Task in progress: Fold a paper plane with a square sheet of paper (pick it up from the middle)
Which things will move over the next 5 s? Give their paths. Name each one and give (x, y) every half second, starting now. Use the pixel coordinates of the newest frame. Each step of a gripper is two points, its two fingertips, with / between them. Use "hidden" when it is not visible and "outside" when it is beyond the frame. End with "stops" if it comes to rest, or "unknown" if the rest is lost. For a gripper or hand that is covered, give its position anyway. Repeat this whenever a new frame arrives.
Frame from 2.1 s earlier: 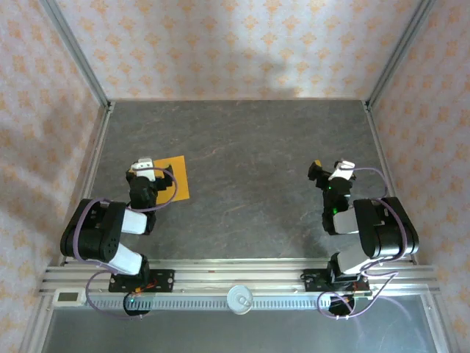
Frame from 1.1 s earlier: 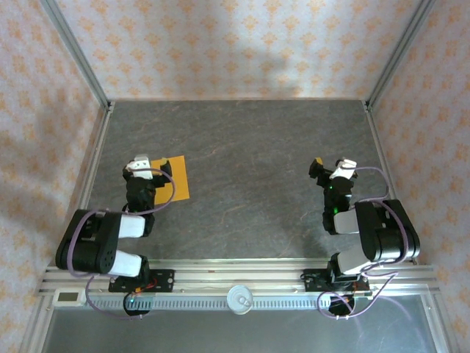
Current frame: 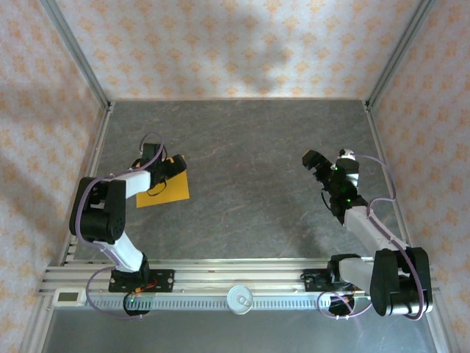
orange square paper sheet: (161, 181) (194, 184) (223, 195) (223, 195) (223, 195) (223, 195) (223, 195) stops
robot's left gripper: (161, 176)/(181, 165) (197, 179)/(216, 171) (221, 182)/(244, 177) (213, 180)/(237, 184) (215, 184)/(239, 189) (213, 187)/(237, 192) (215, 189)/(238, 193) (216, 189)/(237, 192) (215, 189)/(238, 192) (211, 191)/(235, 195) (209, 196)/(232, 200)
robot's right gripper: (308, 155)/(325, 168) (307, 158)/(322, 171) (300, 170)/(314, 182) (296, 177)/(310, 189) stops

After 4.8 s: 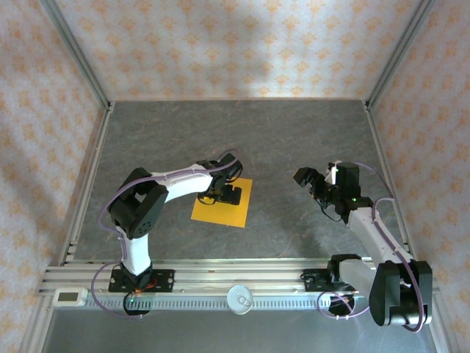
orange square paper sheet: (222, 199) (222, 199) (236, 188) (251, 177) (257, 172) (249, 176) (245, 179) (240, 180) stops
robot's left gripper: (209, 196)/(233, 200) (210, 195)/(232, 198) (220, 193)/(231, 195) (243, 168)/(251, 166) (251, 174)/(257, 170) (242, 175)/(249, 171) (231, 179)/(245, 175) (222, 179)/(235, 177) stops
robot's right gripper: (295, 177)/(310, 191) (297, 177)/(313, 192) (301, 175)/(316, 192) (301, 160)/(314, 178) (293, 156)/(303, 172) (280, 167)/(288, 177) (276, 170)/(284, 180) (264, 174)/(269, 180) (256, 176)/(260, 180) stops

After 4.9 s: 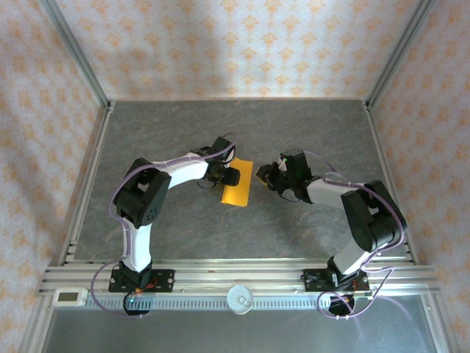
orange square paper sheet: (237, 182) (238, 182) (238, 182) (238, 182) (238, 182) (238, 182) (238, 182) (238, 182) (239, 181) (245, 180) (250, 179)
robot's left gripper: (221, 177)/(234, 180) (221, 178)/(234, 180) (221, 178)/(234, 180) (221, 178)/(234, 180) (220, 178)/(235, 180) (220, 178)/(234, 181) (220, 178)/(234, 181) (220, 178)/(234, 181) (220, 178)/(234, 181) (222, 177)/(237, 178) (240, 166)/(240, 166)
robot's right gripper: (256, 174)/(259, 178) (256, 174)/(259, 178) (256, 174)/(259, 178) (256, 175)/(259, 178) (256, 175)/(259, 178) (256, 175)/(259, 178) (246, 179)/(246, 179) (244, 182)/(244, 182) (244, 183)/(244, 183) (248, 183)/(248, 183) (255, 181)/(256, 181)

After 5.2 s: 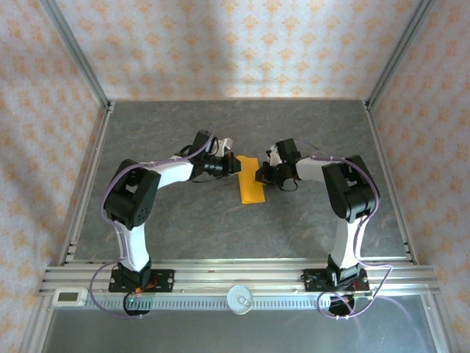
robot's left gripper: (243, 169)/(243, 169) (248, 177)/(248, 177) (242, 182)/(242, 182) (242, 171)/(242, 171) (239, 173)/(239, 173) (240, 169)/(240, 169) (241, 167)/(242, 167) (237, 161)/(237, 161) (231, 155)/(231, 154) (247, 172)/(247, 172) (244, 186)/(245, 186)

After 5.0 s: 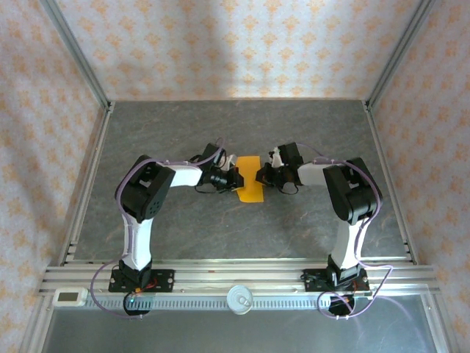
orange square paper sheet: (250, 179) (250, 179) (250, 179) (250, 179) (250, 179) (250, 179) (250, 179) (250, 180) (251, 181) (252, 183) (251, 196)
robot's left gripper: (244, 186)/(244, 186) (241, 187)/(241, 187) (242, 192)/(242, 192) (236, 196)/(237, 196) (247, 192)/(247, 192) (239, 203)/(239, 203) (242, 190)/(242, 190) (244, 193)/(244, 193) (236, 204)/(236, 204) (232, 185)/(232, 185) (235, 177)/(235, 177)
robot's right gripper: (256, 181)/(256, 181) (256, 181)/(257, 181) (257, 181)/(257, 181) (257, 181)/(257, 181) (257, 181)/(257, 181) (257, 181)/(257, 181) (257, 181)/(257, 181) (257, 181)/(257, 182) (257, 182)/(257, 182) (259, 184)/(259, 184) (257, 197)/(261, 199)

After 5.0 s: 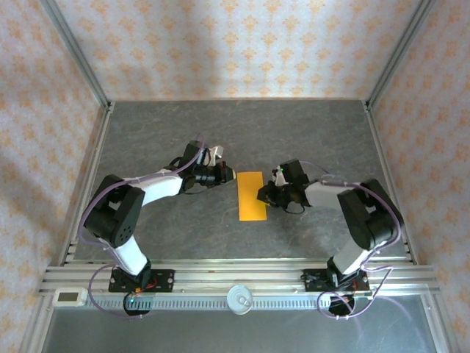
robot's left gripper: (235, 176)/(235, 176) (245, 173)/(245, 173) (244, 181)/(244, 181) (244, 181)/(244, 181) (244, 181)/(244, 181) (244, 181)/(244, 181) (240, 176)/(247, 174) (219, 163)/(238, 162) (196, 165)/(215, 163) (206, 173)/(221, 174) (224, 185)/(239, 191)
robot's right gripper: (257, 198)/(260, 199) (261, 197)/(267, 202) (260, 200)/(268, 207) (257, 203)/(265, 210) (256, 196)/(260, 200) (257, 198)/(260, 202) (259, 198)/(260, 199) (258, 192)/(261, 195) (256, 188)/(258, 190) stops

